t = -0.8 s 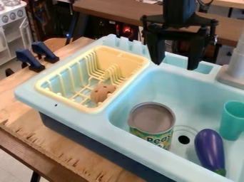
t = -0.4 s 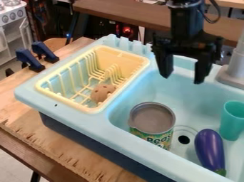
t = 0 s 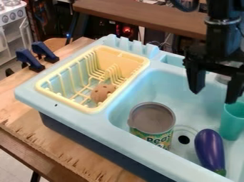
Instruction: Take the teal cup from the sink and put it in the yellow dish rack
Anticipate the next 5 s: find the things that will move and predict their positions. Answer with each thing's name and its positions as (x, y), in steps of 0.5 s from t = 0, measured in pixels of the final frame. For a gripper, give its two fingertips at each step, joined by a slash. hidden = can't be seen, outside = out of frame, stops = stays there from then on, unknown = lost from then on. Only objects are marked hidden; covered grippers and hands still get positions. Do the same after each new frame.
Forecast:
teal cup: (233, 120) (233, 120) (233, 120) (233, 120) (233, 120) (232, 120) (235, 116) (239, 112) (209, 68) (170, 33) (134, 32)
black robot gripper: (196, 93)/(230, 103) (201, 96)/(235, 106) (206, 98)/(239, 109) (210, 100)/(242, 111) (203, 108)/(237, 114) (207, 116)/(234, 116) (215, 115)/(235, 114) (224, 112)/(235, 112) (192, 72)/(202, 71) (153, 37)/(164, 36) (119, 37)/(128, 35)

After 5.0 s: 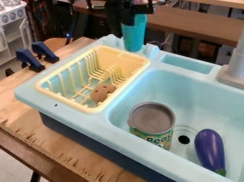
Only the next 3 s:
teal cup: (134, 32) (109, 34) (111, 46) (120, 54) (125, 57) (124, 65) (124, 70)
black robot gripper: (119, 37)/(128, 35) (95, 41)/(104, 38) (98, 52)/(107, 49) (107, 59)/(116, 56) (112, 62)/(121, 59) (113, 70)/(121, 67) (111, 74)/(122, 71)

